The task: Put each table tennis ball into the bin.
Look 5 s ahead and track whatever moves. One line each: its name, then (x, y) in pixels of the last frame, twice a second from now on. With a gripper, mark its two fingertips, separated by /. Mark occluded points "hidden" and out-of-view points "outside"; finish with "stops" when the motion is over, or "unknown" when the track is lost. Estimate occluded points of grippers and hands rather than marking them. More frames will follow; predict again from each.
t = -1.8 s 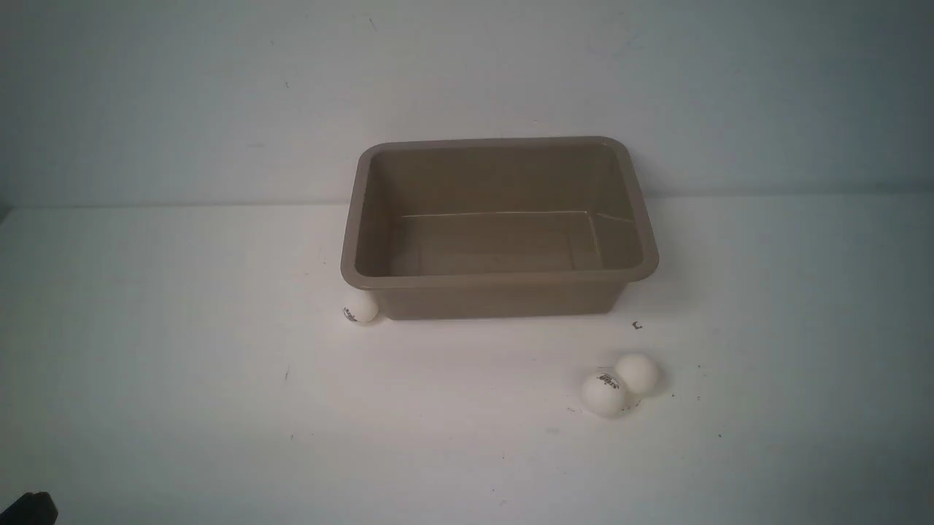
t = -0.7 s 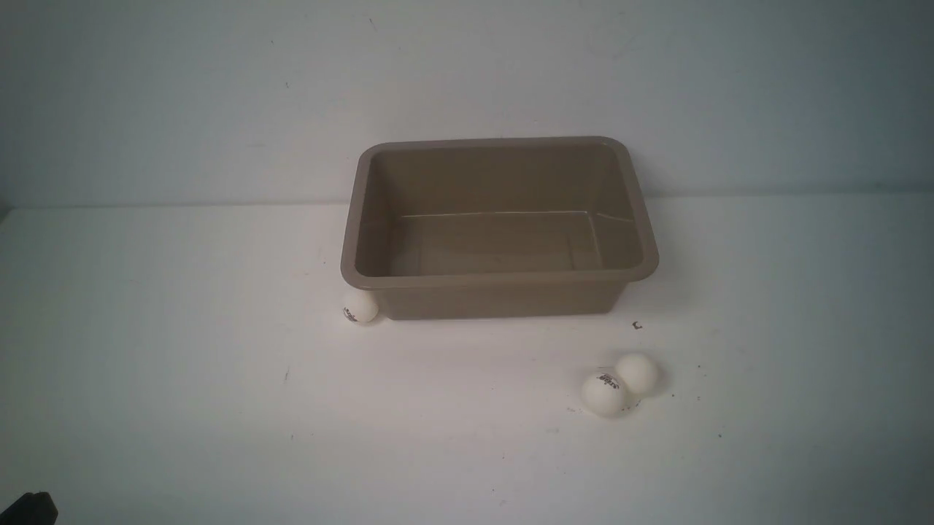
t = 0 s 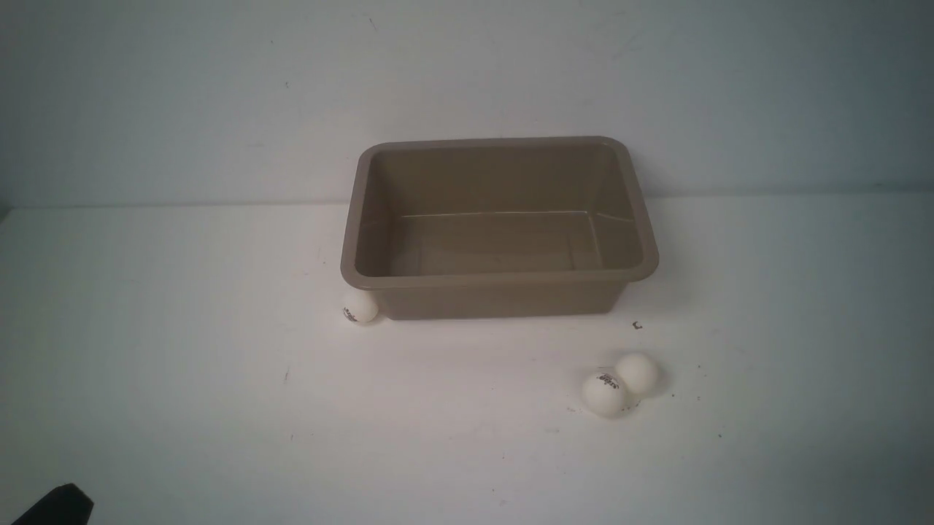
robot's left gripper: (71, 503)/(71, 503) outside (27, 376)/(27, 376) (299, 369)/(299, 369) (290, 283)/(290, 283) (211, 339)/(211, 339) (187, 434)/(187, 434) (189, 448)/(189, 448) stops
robot's right gripper: outside outside outside outside (873, 325)/(873, 325) (722, 281)/(722, 281) (701, 324)/(701, 324) (636, 322)/(650, 316) (563, 369)/(600, 348) (573, 409)/(609, 387) (581, 399)/(616, 375)

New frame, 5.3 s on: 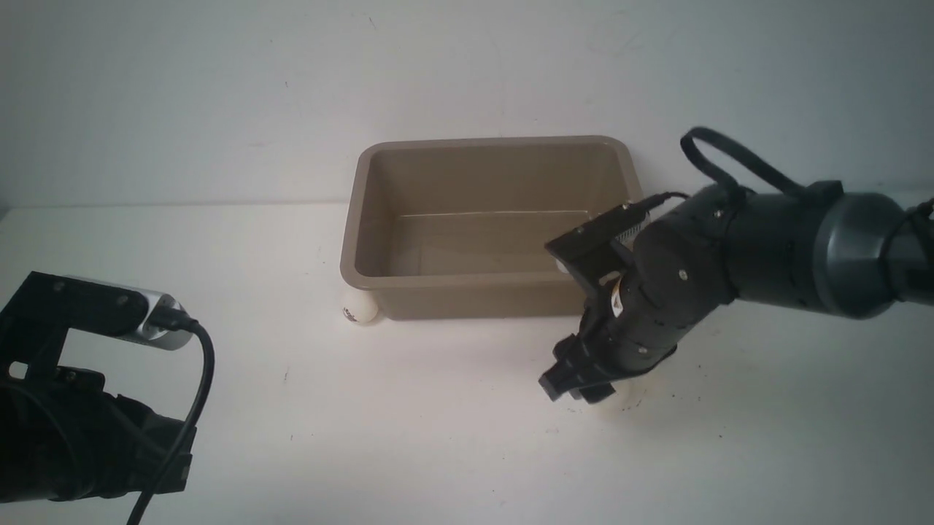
white table tennis ball: (606, 392) (610, 388) (610, 388) hidden hidden hidden hidden (496, 265) (460, 253) (444, 247) (442, 247)
robot's right gripper: (576, 385)/(611, 362) (584, 371)/(618, 346) (589, 389)/(622, 363) (586, 391)/(615, 368) (518, 330)/(548, 302) (550, 186)/(581, 161) (537, 235)/(578, 202) (608, 148)/(665, 115) (635, 319)/(685, 287) (610, 357)/(654, 326) (623, 361)/(666, 331)

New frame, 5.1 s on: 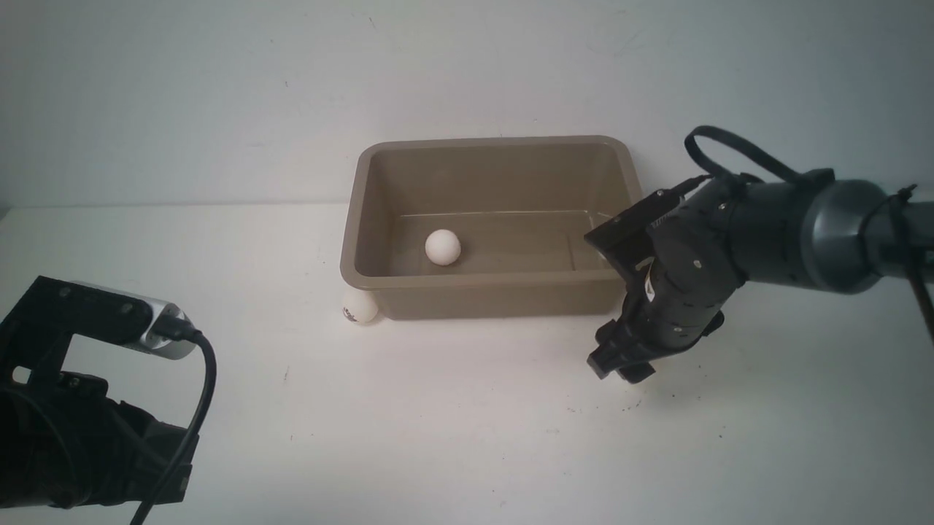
white table tennis ball: (442, 246) (461, 257) (477, 267) stops
white table tennis ball: hidden hidden hidden hidden (537, 260) (497, 237) (470, 221) (455, 215) (460, 216) (465, 217) (474, 217)
robot's left gripper: (189, 448)/(189, 448) (189, 448)/(189, 448) (189, 448)/(189, 448) (189, 448)/(189, 448) (184, 446)/(184, 446) (115, 333)/(116, 334) (21, 255)/(24, 255) (188, 326)/(189, 326) (261, 297)/(271, 310) (289, 257)/(313, 289) (313, 299)/(335, 326)
robot's right gripper: (624, 365)/(666, 336) (624, 387)/(655, 365) (558, 195)/(595, 170) (551, 204)/(580, 181) (545, 223)/(584, 195) (642, 22)/(642, 22) (765, 132)/(765, 132) (933, 268)/(933, 268) outside outside outside

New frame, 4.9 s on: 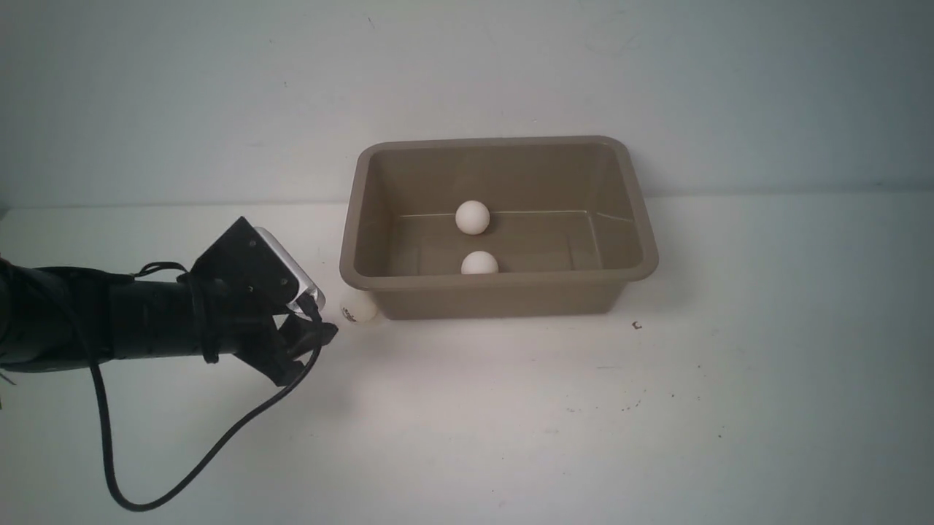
white table tennis ball: (360, 306) (360, 306) (360, 306) (361, 306) (356, 299) (375, 268) (418, 221) (439, 232) (453, 263) (466, 290) (466, 290)
robot's left gripper: (307, 304)/(329, 331) (324, 282)/(346, 306) (324, 280)/(347, 303) (335, 296)/(356, 318) (357, 300)/(375, 320) (274, 253)/(300, 267) (388, 171)/(415, 195) (437, 223)/(461, 246) (415, 172)/(454, 201) (258, 46)/(258, 46) (183, 283)/(183, 283)

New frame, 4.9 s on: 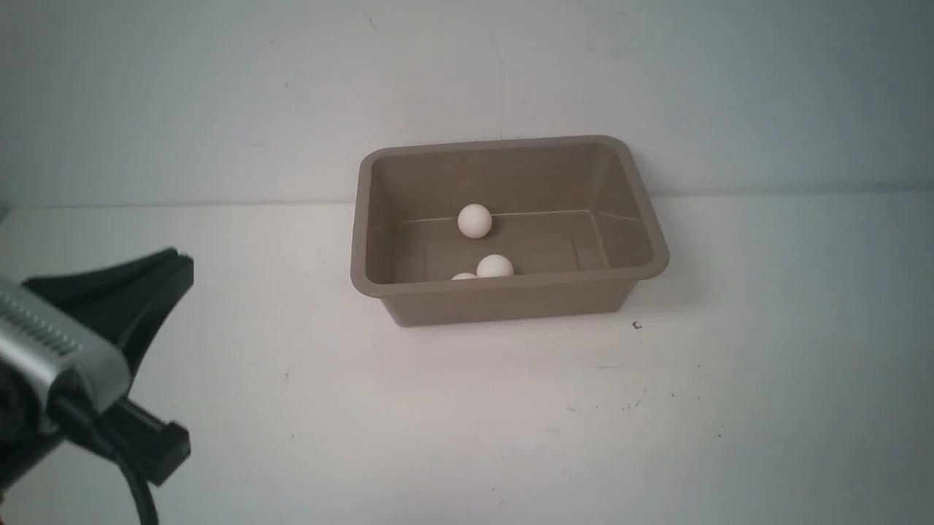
robot's left gripper: (183, 263)/(183, 263) (181, 339)/(181, 339) (177, 338)/(177, 338) outside outside outside outside outside outside outside outside

